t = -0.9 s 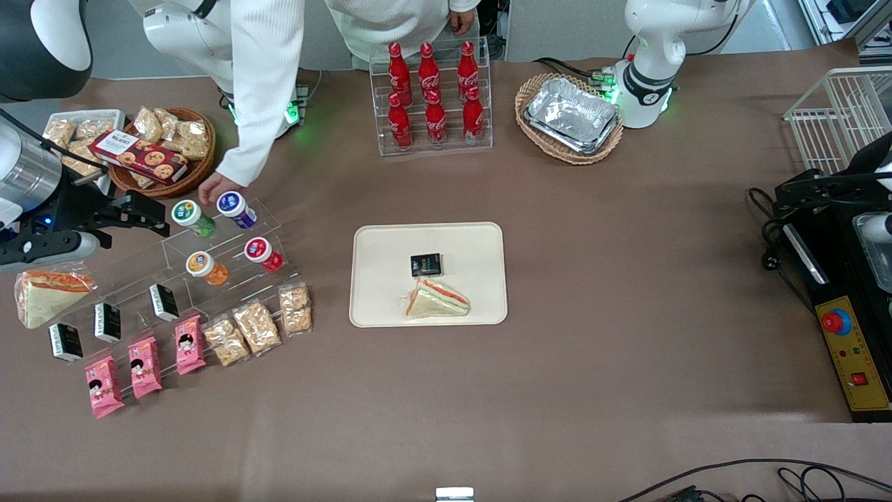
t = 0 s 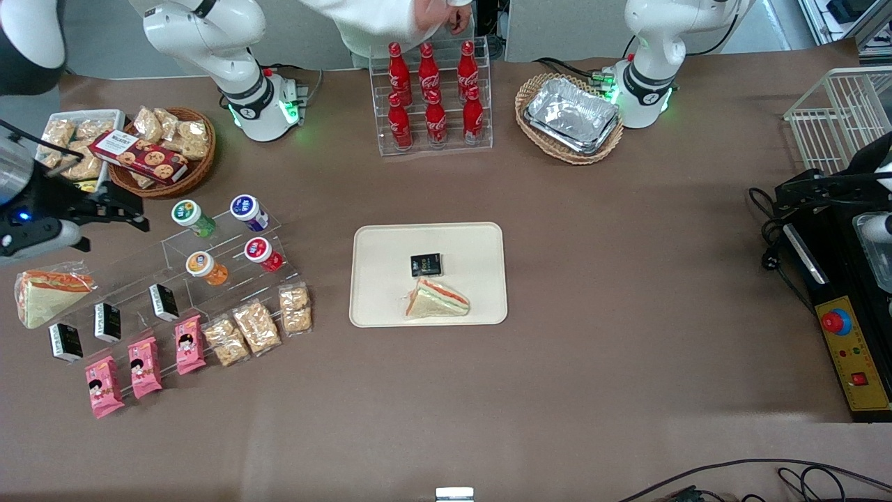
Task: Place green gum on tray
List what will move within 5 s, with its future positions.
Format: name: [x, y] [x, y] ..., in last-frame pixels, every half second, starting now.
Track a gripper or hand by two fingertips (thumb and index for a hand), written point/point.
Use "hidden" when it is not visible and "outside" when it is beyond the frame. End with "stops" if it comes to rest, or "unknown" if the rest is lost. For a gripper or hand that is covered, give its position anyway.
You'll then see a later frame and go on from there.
green gum bottle: [194, 218] [194, 218] [194, 218] [194, 218] [194, 218] [194, 218] [192, 220] [147, 211] [138, 199] [240, 190] [327, 221]
hand on the left: [443, 17]/[436, 31] outside outside outside outside outside outside outside [367, 42]/[363, 52] [375, 33]/[372, 42] [394, 8]/[390, 13]
hand on the right: [450, 24]/[453, 33] outside outside outside outside outside outside outside [489, 22]/[492, 31] [466, 35]/[470, 45] [484, 49]/[487, 57]
gripper: [95, 245]/[148, 227] [67, 211]/[119, 188] [115, 195]/[160, 175] [151, 208]/[190, 192] [166, 216]/[204, 201] [179, 221]/[208, 210] [181, 221]/[204, 213] [128, 213]/[156, 203] [117, 199]/[148, 189] [223, 182]/[254, 177] [314, 213]/[341, 213]

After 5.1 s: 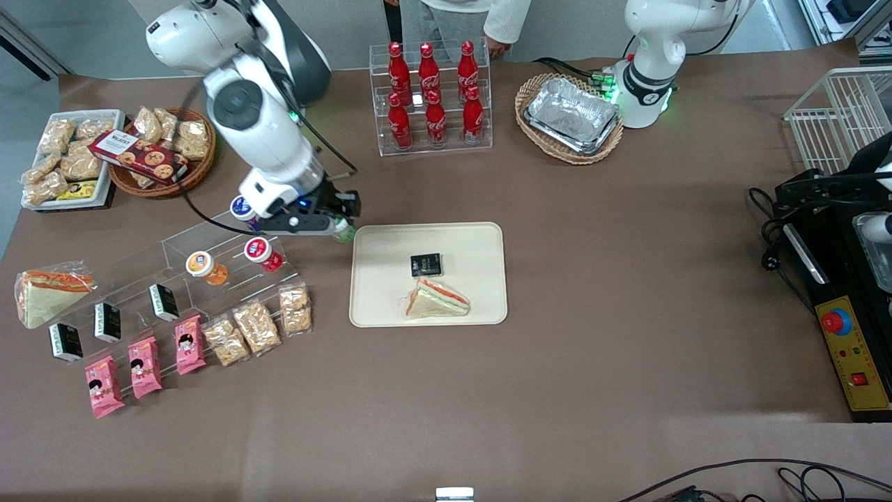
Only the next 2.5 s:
green gum bottle: [341, 229] [360, 249] [375, 256] stops
hand on the right: [489, 52]/[492, 59] [468, 40]/[472, 49] [454, 32]/[458, 42] [452, 30]/[457, 40] [452, 28]/[457, 38] [442, 25]/[448, 33]
gripper: [325, 221]/[351, 221] [354, 252]/[376, 253] [363, 252]/[385, 253] [359, 248]/[394, 250] [356, 249]/[391, 251] [342, 211]/[384, 211]

